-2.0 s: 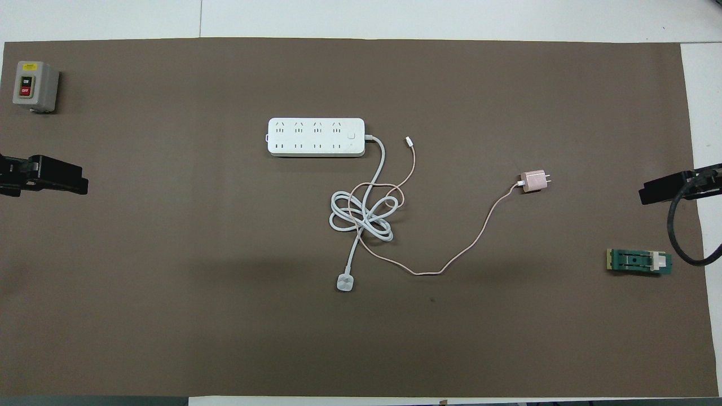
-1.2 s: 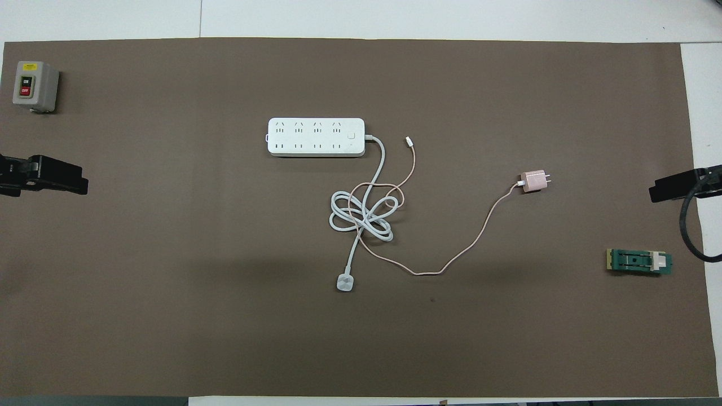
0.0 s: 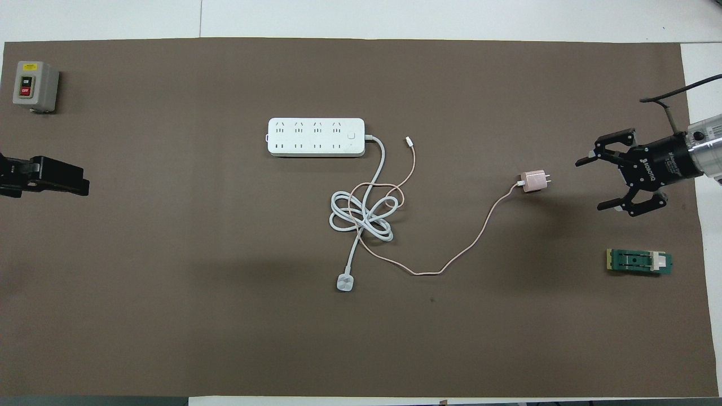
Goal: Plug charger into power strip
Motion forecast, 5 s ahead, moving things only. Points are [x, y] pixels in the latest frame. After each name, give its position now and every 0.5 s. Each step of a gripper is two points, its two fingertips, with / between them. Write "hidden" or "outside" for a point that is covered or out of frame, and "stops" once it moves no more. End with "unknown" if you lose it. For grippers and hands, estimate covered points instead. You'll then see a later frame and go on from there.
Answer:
pink charger with cable: [534, 180] [534, 180] [534, 180] [532, 175] [523, 168] [502, 146] [447, 127] [380, 119] [334, 130] [297, 128] [287, 124]
robot's left gripper: [82, 188]/[18, 191] [82, 188]/[18, 191] [84, 186]/[21, 189] [126, 175]/[69, 177] [163, 165]/[122, 174] [208, 125]/[194, 149] [239, 118]/[246, 132] [250, 146]/[259, 155] [254, 130]/[266, 144] [269, 126]/[278, 141] [274, 123]/[283, 139]
robot's right gripper: [583, 202]/[566, 162] [549, 195]/[537, 157] [540, 193]/[528, 157] [534, 183]/[528, 165] [526, 178]/[520, 159] [510, 156]/[504, 135] [450, 140]/[445, 119] [370, 135]/[368, 112] [328, 146]/[326, 123] [296, 141]/[296, 117] [290, 138]/[290, 113]

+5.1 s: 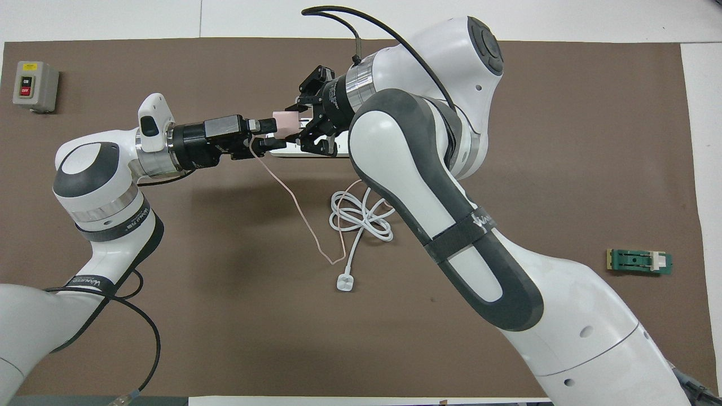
pink charger with cable: [287, 124] [287, 124] [286, 123] [283, 119] [265, 112] [230, 103] [159, 108] [124, 105] [113, 104] [77, 113] [63, 120]
robot's left gripper: [274, 123]/[283, 139] [277, 116]/[286, 132] [291, 118]/[296, 127] [293, 119]/[296, 124] [282, 109]/[283, 114] [251, 101]/[246, 106] [160, 110]/[148, 112] [130, 106]/[116, 106] [113, 105]/[98, 105] [83, 110]/[68, 118] [71, 114]/[57, 126]
robot's right gripper: [290, 138]/[290, 113] [290, 138]/[290, 113] [290, 138]/[289, 113] [290, 137]/[289, 112] [295, 147]/[294, 97] [340, 118]/[343, 69] [437, 90]/[433, 35] [525, 107]/[490, 68] [609, 98]/[556, 92] [666, 117]/[605, 119] [690, 162]/[627, 164]

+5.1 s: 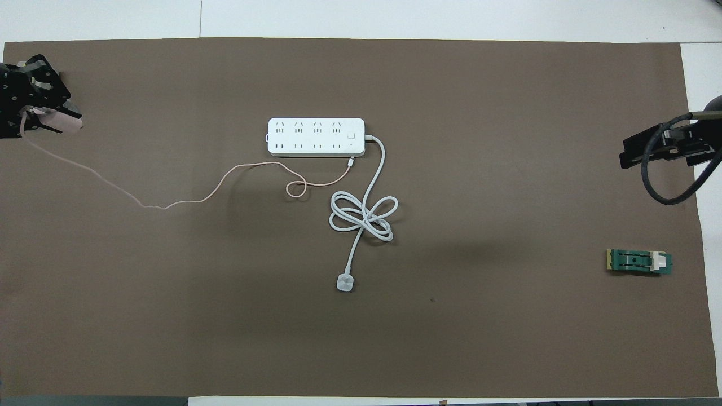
pink charger with cable: [62, 121] [120, 109] [187, 103] [227, 111] [255, 125] [263, 131] hidden hidden hidden hidden hidden
robot's left gripper: [71, 114]/[57, 127] [127, 102]/[120, 118] [198, 97]/[197, 112] [224, 107]/[225, 121] [251, 120]/[252, 133] [265, 131]/[265, 143] [273, 135]/[273, 147] stops

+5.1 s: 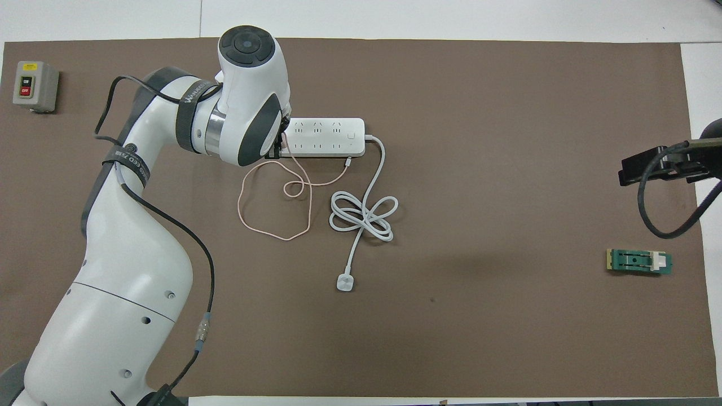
robot's left gripper: [277, 136]/[277, 147] [277, 138]/[277, 149] [278, 138]/[278, 150] [278, 138]/[278, 150] [278, 138]/[278, 150] [278, 139]/[278, 150] [277, 125]/[277, 148] [250, 91]/[246, 136] [179, 77]/[152, 122] [59, 89]/[3, 116] [9, 139]/outside

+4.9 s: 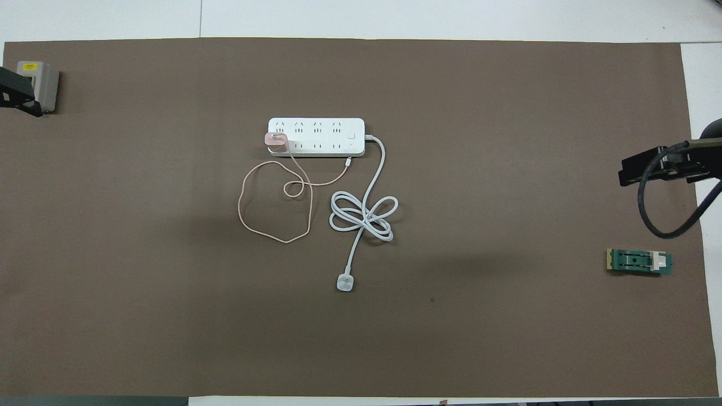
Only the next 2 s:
robot's left gripper: [16, 132]/outside [9, 167]/outside [52, 182]/outside [57, 184]/outside [59, 185]/outside

